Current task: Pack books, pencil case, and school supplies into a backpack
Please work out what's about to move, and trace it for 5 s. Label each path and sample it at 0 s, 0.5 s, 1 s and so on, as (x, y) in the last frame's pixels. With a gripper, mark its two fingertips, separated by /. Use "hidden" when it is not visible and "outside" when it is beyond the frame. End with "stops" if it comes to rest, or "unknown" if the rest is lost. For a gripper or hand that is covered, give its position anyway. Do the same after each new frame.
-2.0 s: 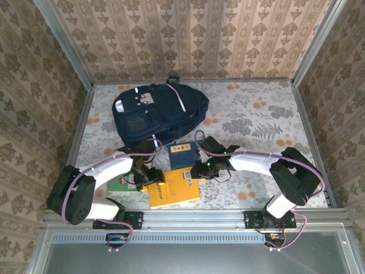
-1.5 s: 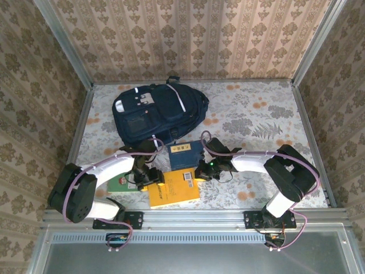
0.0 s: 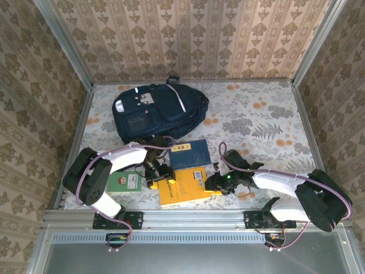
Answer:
yellow book: (183, 186) (184, 186) (184, 185) (186, 184) (186, 183) (187, 183) (189, 180) (193, 176) (193, 176) (196, 172) (197, 171)
left gripper: (154, 188)/(174, 183) (154, 188)/(174, 183) (156, 188)/(175, 182) (156, 188)/(176, 182) (157, 188)/(176, 182) (157, 188)/(177, 182) (166, 177)/(178, 171) (182, 160)/(184, 153) (197, 159)/(197, 152) (200, 156)/(200, 148) (199, 154)/(199, 147)
right gripper: (205, 191)/(213, 194) (203, 190)/(211, 193) (200, 186)/(211, 190) (198, 182)/(210, 188) (200, 179)/(212, 185) (204, 180)/(213, 184) (208, 178)/(213, 181) (209, 174)/(212, 176) (208, 172)/(210, 175) (212, 167)/(215, 170) (215, 164)/(219, 167)

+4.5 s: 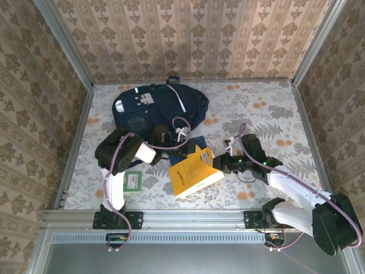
yellow book: (196, 172) (197, 171) (198, 170) (198, 170) (197, 171) (197, 167) (199, 158) (200, 149) (207, 147) (214, 147) (224, 152)
left gripper: (200, 156)/(200, 148) (199, 154)/(199, 147) (198, 152)/(199, 145) (198, 157)/(200, 149) (198, 160)/(201, 152) (199, 155)/(202, 148) (200, 147)/(202, 141) (201, 139)/(202, 134) (195, 132)/(196, 126) (187, 126)/(189, 119) (162, 122)/(177, 111)
right gripper: (212, 167)/(215, 170) (215, 164)/(219, 167) (218, 161)/(222, 165) (214, 169)/(221, 174) (211, 171)/(217, 178) (209, 165)/(215, 172) (209, 158)/(213, 164) (208, 151)/(210, 156) (213, 150)/(214, 154) (219, 150)/(220, 154) (227, 154)/(227, 158)

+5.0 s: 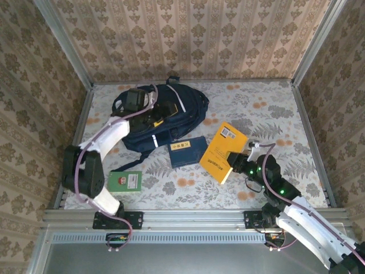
yellow book: (224, 152) (226, 153) (229, 153) (236, 146) (241, 138) (235, 126) (226, 114) hidden hidden hidden hidden
dark blue book with yellow label: (188, 152) (188, 152) (188, 152) (189, 153) (189, 154) (192, 159) (193, 163) stops
navy backpack: (159, 115) (159, 115) (159, 115) (167, 115) (177, 112) (182, 112) (185, 112) (189, 111) (191, 109) (188, 109) (179, 110)
left gripper: (162, 122)/(177, 111) (168, 102)/(180, 92) (177, 99)/(185, 92) (185, 98)/(190, 94) (185, 91)/(188, 88) (185, 88)/(187, 85) (186, 86)/(188, 83) (189, 83)/(191, 80) (187, 78)/(189, 75) (183, 78)/(185, 75) (182, 85)/(184, 82)
right gripper: (227, 154)/(227, 158) (230, 154)/(229, 158) (232, 154)/(232, 158) (238, 148)/(237, 152) (242, 140)/(241, 144) (236, 128)/(235, 132) (227, 116)/(225, 120) (205, 118)/(203, 122) (196, 119)/(193, 125) (206, 109)/(201, 119) (216, 114)/(211, 125)

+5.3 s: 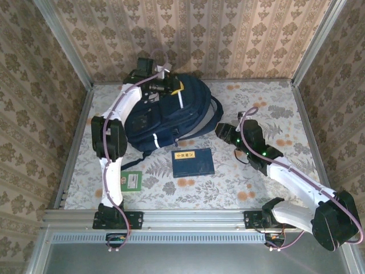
dark blue book with yellow label: (193, 163) (193, 163) (193, 163) (196, 165) (198, 169) (194, 172) (194, 172) (192, 172) (193, 172) (196, 168) (193, 164)
left gripper: (182, 90)/(184, 87) (186, 128)/(188, 122) (181, 169)/(190, 163) (180, 174)/(190, 168) (182, 169)/(190, 163) (179, 169)/(186, 163) (170, 176)/(183, 171) (171, 175)/(183, 171) (172, 175)/(185, 170) (174, 173)/(185, 167) (180, 166)/(188, 159)
right gripper: (219, 123)/(216, 133) (209, 134)/(208, 144) (199, 138)/(199, 147) (201, 148)/(202, 157) (206, 162)/(208, 170) (202, 168)/(204, 176) (198, 165)/(202, 171) (196, 169)/(204, 171) (198, 169)/(206, 170) (201, 164)/(208, 167) (201, 160)/(207, 163)

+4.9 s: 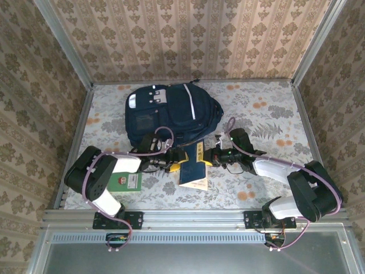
dark blue book with yellow label: (193, 164) (193, 162) (193, 160) (197, 147) (199, 152) (209, 154) (224, 157) (229, 155) (233, 154) (240, 150) (255, 141)
navy backpack: (172, 115) (172, 115) (172, 115) (172, 115) (172, 115) (172, 115) (172, 115) (173, 115) (175, 116) (180, 118) (187, 122)
left gripper: (179, 167)/(188, 159) (185, 162)/(190, 155) (186, 156)/(189, 152) (193, 142)/(194, 139) (194, 146)/(196, 143) (189, 133)/(195, 129) (181, 111)/(194, 104) (190, 102)/(197, 98) (195, 104)/(200, 101) (198, 105)/(201, 102) (197, 102)/(198, 99)
right gripper: (201, 160)/(206, 163) (204, 158)/(209, 162) (208, 158)/(218, 164) (204, 145)/(213, 155) (210, 143)/(212, 148) (218, 148)/(219, 152) (233, 152)/(232, 157) (237, 151)/(236, 155) (240, 150)/(239, 155) (247, 148)/(245, 152) (258, 144)/(257, 147)

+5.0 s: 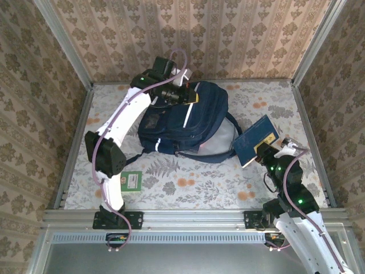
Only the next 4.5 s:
dark blue book with yellow label: (255, 141) (242, 133) hidden hidden hidden hidden hidden hidden hidden hidden
left gripper: (197, 102)/(198, 99) (193, 105)/(195, 102) (193, 102)/(195, 99) (194, 99)/(196, 96) (195, 94)/(197, 91) (199, 97)/(201, 94) (203, 102)/(205, 99) (208, 107)/(210, 104) (180, 132)/(186, 128) (153, 157)/(163, 152)
right gripper: (258, 144)/(257, 147) (248, 135)/(246, 138) (232, 130)/(230, 134) (214, 129)/(212, 133) (200, 132)/(198, 136) (209, 134)/(206, 140) (223, 135)/(219, 143) (238, 137)/(233, 146) (227, 142)/(224, 151) (217, 147)/(216, 157)

